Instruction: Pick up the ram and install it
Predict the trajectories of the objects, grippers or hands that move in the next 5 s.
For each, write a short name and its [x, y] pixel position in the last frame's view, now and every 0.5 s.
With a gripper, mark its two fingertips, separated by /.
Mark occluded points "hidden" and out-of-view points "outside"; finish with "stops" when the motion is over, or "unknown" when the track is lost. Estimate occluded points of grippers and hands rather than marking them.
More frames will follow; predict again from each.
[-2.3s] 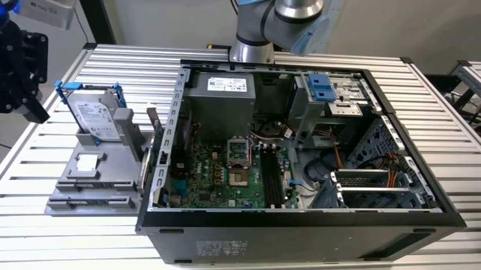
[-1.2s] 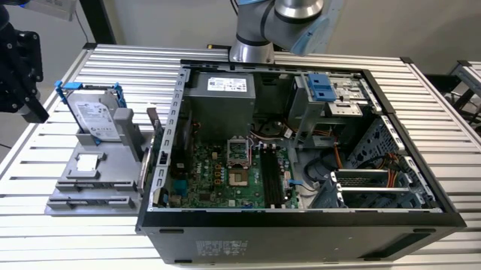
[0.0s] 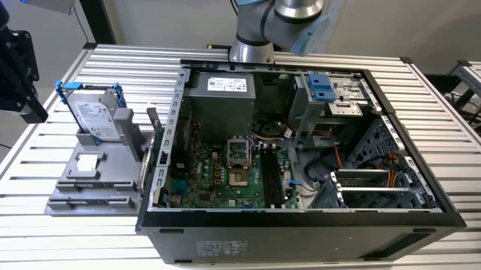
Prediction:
gripper: [40, 118]/[40, 118] [45, 89]/[22, 138] [45, 89]/[22, 138] [45, 89]/[23, 138] [48, 92]/[24, 140] [51, 96]/[26, 144] [51, 96]/[27, 144] [53, 99]/[29, 147] [55, 102]/[31, 150] [57, 105]/[34, 153] [58, 108]/[36, 155]

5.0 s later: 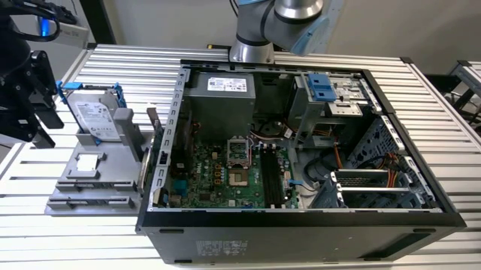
gripper: [58, 108]/[36, 155] [60, 110]/[37, 158] [61, 112]/[39, 160] [63, 114]/[41, 161] [64, 116]/[42, 163] [65, 118]/[43, 165] [66, 120]/[45, 167] [67, 122]/[46, 168] [68, 123]/[47, 169] [69, 125]/[49, 171] [71, 128]/[51, 174]

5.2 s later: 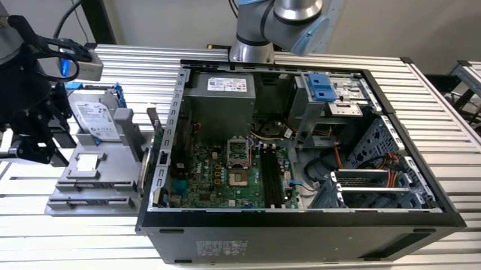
gripper: [71, 129]/[51, 175] [73, 132]/[53, 177] [74, 134]/[55, 179] [75, 136]/[56, 181] [78, 140]/[60, 185] [79, 141]/[61, 186] stops

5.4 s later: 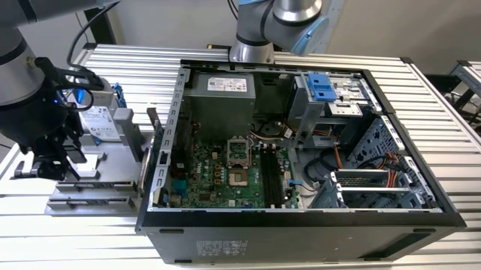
gripper: [81, 145]/[64, 190] [82, 147]/[65, 191] [83, 148]/[66, 192] [84, 149]/[67, 193] [85, 152]/[69, 196] [85, 158]/[68, 203] [85, 162]/[69, 207] [87, 165]/[71, 210] [88, 167]/[73, 212] [90, 170]/[75, 214] [91, 173]/[77, 217]

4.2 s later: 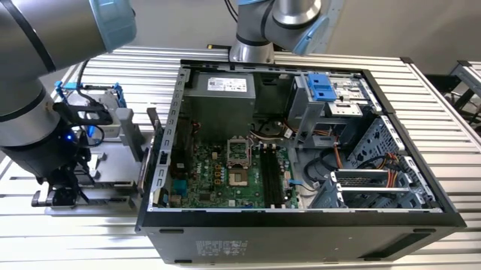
gripper: [89, 168]/[74, 213] [91, 171]/[76, 215] [92, 174]/[77, 218] [93, 176]/[79, 220] stops

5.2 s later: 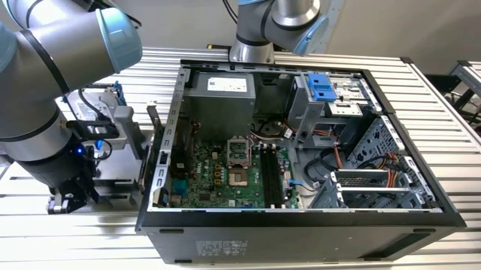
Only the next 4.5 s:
RAM stick: [90, 199] [89, 198] [88, 197] [87, 197] [84, 194] [82, 192] [80, 190] [78, 188] [76, 185] [74, 184]
gripper: [94, 184]/[85, 213] [91, 200]/[91, 200] [91, 200]/[91, 200] [89, 198]/[89, 198] [87, 195]/[87, 195] [85, 193]/[85, 193] [84, 191]/[84, 191] [83, 190]/[83, 190] [81, 187]/[81, 187] [79, 185]/[79, 185]

